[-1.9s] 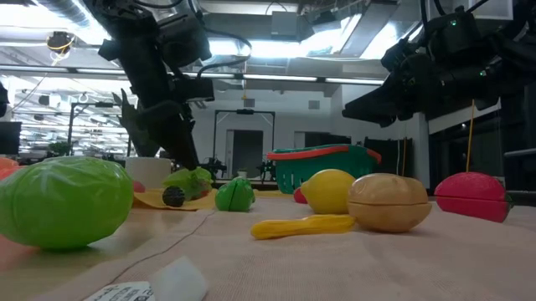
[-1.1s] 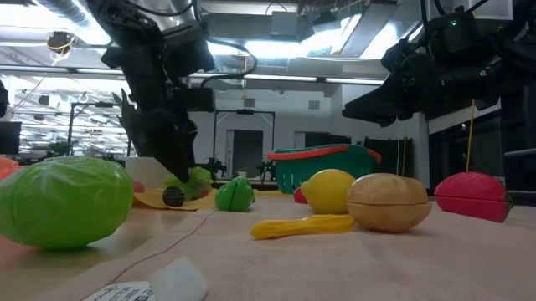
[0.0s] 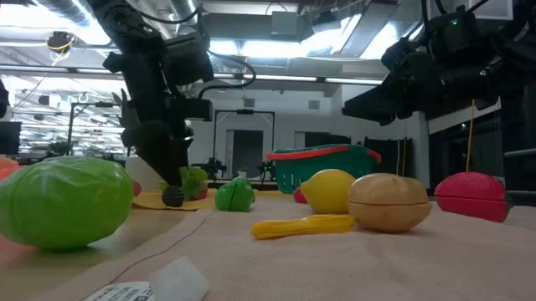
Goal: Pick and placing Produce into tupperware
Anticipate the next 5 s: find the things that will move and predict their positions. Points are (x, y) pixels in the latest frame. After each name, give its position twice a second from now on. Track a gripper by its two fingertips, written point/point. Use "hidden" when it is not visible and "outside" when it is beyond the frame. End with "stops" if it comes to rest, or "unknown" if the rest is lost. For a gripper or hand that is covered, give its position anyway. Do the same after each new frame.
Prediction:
green toy lettuce leaf: (183, 183) (182, 183) (188, 177) (190, 167) (204, 134) (219, 101) (235, 78) (248, 71) stops
robot's left gripper: (187, 183)/(179, 189) (185, 191)/(178, 197) (191, 183)/(186, 188) (192, 175)/(186, 179) (206, 132)/(205, 131) (230, 105)/(230, 101) (242, 85)/(243, 79) (260, 81)/(262, 75) stops
robot's right gripper: (344, 106)/(341, 112) (344, 106)/(341, 112) (344, 107)/(341, 113) (344, 107)/(341, 113) (344, 107)/(341, 112) (339, 88)/(335, 97) (332, 62)/(325, 76) (295, 73)/(293, 84) (255, 66)/(259, 76) (252, 53)/(255, 64) (245, 54)/(249, 64)

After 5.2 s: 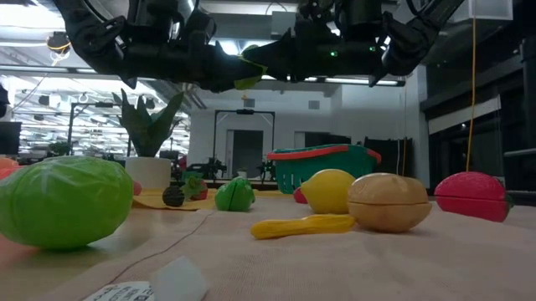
green toy lettuce leaf: (249, 68) (249, 68) (249, 68) (249, 68) (254, 73) (269, 83) (294, 95) (315, 105) (319, 112) (320, 115) (322, 142)
robot's left gripper: (261, 77)/(262, 72) (261, 77)/(262, 72) (262, 77)/(262, 71) (262, 76)/(262, 71) (260, 82)/(262, 75) (242, 84)/(241, 79) (227, 90)/(225, 87) (225, 94)/(224, 92) stops
robot's right gripper: (244, 55)/(248, 65) (245, 57)/(248, 64) (245, 58)/(248, 64) (245, 58)/(248, 64) (247, 64)/(250, 70) (262, 73)/(265, 79) (289, 87)/(295, 90) (304, 100)/(314, 100) (311, 108)/(320, 113) (308, 111)/(317, 117) (311, 138)/(319, 143)

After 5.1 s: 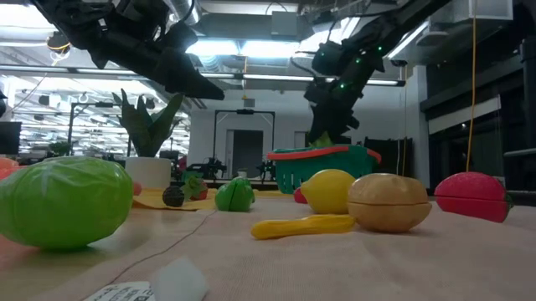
robot's left gripper: (224, 98)/(222, 95) (224, 98)/(222, 95) (224, 98)/(222, 95) (224, 98)/(222, 95) (224, 98)/(222, 95) (224, 97)/(222, 94) (228, 91)/(222, 86) (229, 88)/(224, 78) (229, 87)/(225, 76) (228, 85)/(223, 75) (228, 84)/(221, 73)
robot's right gripper: (310, 142)/(319, 146) (309, 161)/(318, 166) (304, 162)/(315, 168) (299, 152)/(311, 160) (303, 129)/(310, 135) (315, 103)/(318, 109) (349, 92)/(347, 98) (396, 100)/(390, 107) (448, 96)/(435, 108) (479, 112)/(463, 123) (499, 144)/(479, 151)

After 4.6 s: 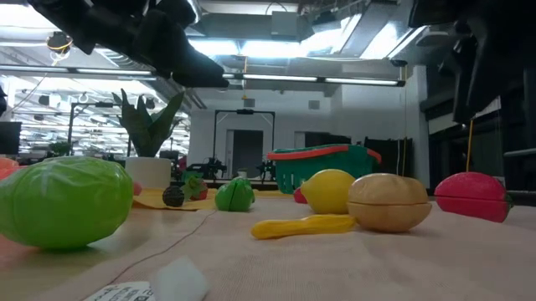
red toy strawberry: (472, 197) (472, 197) (472, 197) (472, 197) (472, 197) (472, 197) (472, 197) (473, 197) (469, 197) (467, 197) (449, 174)
robot's left gripper: (228, 84)/(223, 73) (228, 84)/(221, 73) (228, 84)/(221, 73) (227, 86)/(220, 75) (227, 86)/(220, 76) (225, 89)/(218, 79) (224, 91)/(217, 81) stops
robot's right gripper: (483, 113)/(467, 125) (499, 144)/(477, 150) (496, 140)/(472, 147) (500, 139)/(468, 147) (495, 131)/(461, 144) (498, 160)/(469, 166) (493, 182)/(466, 185) (496, 216)/(466, 211) (474, 213)/(452, 209) (471, 213)/(453, 210) (458, 207)/(444, 206)

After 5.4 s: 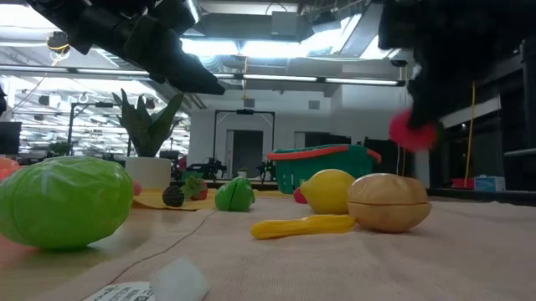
red toy strawberry: (416, 130) (388, 90) (382, 94) (377, 99) (371, 103) (348, 109) (333, 114) (329, 124) (326, 134) hidden hidden
robot's left gripper: (224, 92)/(216, 83) (227, 87)/(219, 78) (209, 80)/(202, 69) (198, 93)/(195, 85) (197, 97)/(196, 90) (196, 101)/(195, 94) (195, 105)/(194, 99) (194, 108)/(192, 102) (193, 112)/(191, 107) stops
robot's right gripper: (411, 130)/(405, 140) (379, 85)/(378, 97) (374, 72)/(371, 83) (361, 88)/(365, 96) (359, 98)/(367, 104) (336, 107)/(345, 111) (320, 115)/(329, 119) (322, 126)/(330, 130) (317, 133)/(326, 136) (319, 159)/(328, 160) (319, 168)/(327, 169)

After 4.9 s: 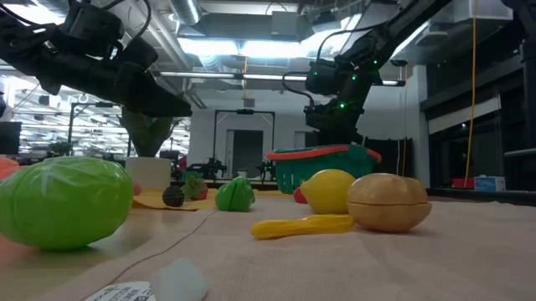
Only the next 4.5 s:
robot's left gripper: (192, 114)/(190, 109) (192, 114)/(190, 109) (192, 115)/(190, 109) (192, 114)/(190, 109) (192, 107)/(190, 101) (175, 94)/(168, 85) (166, 97)/(153, 83) (149, 111)/(138, 101) (139, 143)/(129, 144) (135, 151)/(131, 150)
robot's right gripper: (319, 168)/(327, 169) (319, 169)/(327, 170) (312, 175)/(320, 176) (313, 171)/(324, 173) (313, 117)/(322, 121) (318, 98)/(326, 104) (339, 75)/(337, 85) (346, 78)/(341, 88) stops

